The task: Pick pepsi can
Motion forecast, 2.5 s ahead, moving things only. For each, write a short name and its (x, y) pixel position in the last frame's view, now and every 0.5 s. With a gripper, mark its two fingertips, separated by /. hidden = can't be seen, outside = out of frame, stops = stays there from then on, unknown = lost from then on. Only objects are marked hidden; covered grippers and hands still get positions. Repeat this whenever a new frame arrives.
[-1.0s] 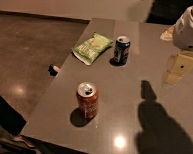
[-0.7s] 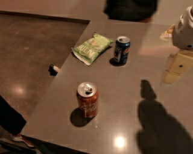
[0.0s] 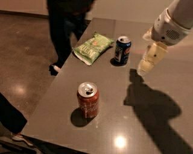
blue pepsi can: (122, 51) (122, 51) (122, 51) (122, 51) (122, 51) (125, 46)
robot gripper: (141, 72)/(144, 37) (128, 61)/(134, 37) (119, 53)/(127, 37) (115, 55)/(124, 38) (114, 53)/(120, 42) (119, 46)/(124, 37)

